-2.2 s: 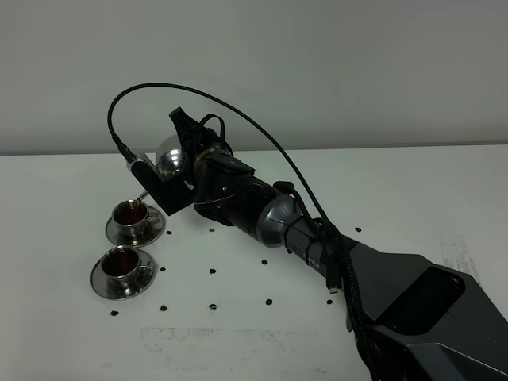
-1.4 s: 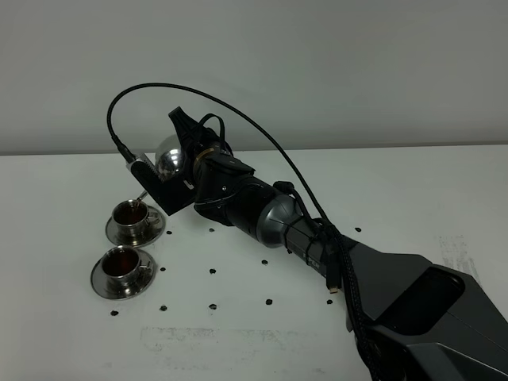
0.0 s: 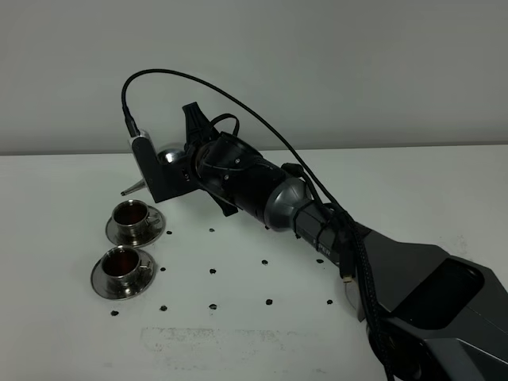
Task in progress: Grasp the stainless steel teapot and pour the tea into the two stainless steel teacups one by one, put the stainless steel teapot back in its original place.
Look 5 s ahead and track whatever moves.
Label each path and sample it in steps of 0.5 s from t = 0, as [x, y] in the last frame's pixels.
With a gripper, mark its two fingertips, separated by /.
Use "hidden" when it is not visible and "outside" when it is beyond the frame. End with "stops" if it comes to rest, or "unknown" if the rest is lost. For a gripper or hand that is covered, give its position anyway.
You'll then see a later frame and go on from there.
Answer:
stainless steel teapot: [171, 169] [195, 176] [206, 185] [204, 201] [206, 221] [219, 195] [278, 196] [351, 241] [377, 267] [381, 266] [382, 273]
black robot gripper: [193, 165]/[199, 159] [220, 186]/[228, 180] [232, 205]/[242, 199] [230, 223]/[240, 218] [231, 242]/[241, 237] [247, 219]/[257, 213] [307, 225]/[317, 219] [377, 278]/[389, 272] [401, 305]/[413, 299] [403, 301]/[415, 296] [401, 306]/[413, 300]

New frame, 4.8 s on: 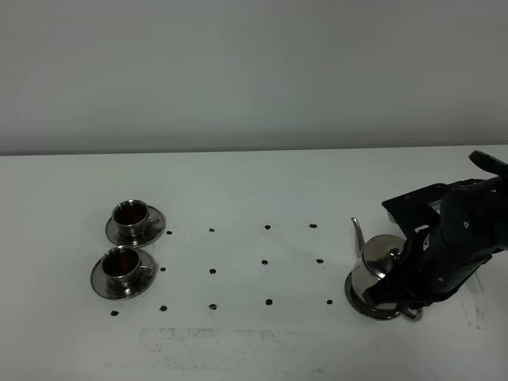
black robot gripper: [402, 306]/[414, 300] [400, 306]/[412, 301] [399, 307]/[411, 302] [398, 307]/[412, 301] [405, 302]/[433, 295] [447, 282]/[474, 283] outside outside outside outside outside

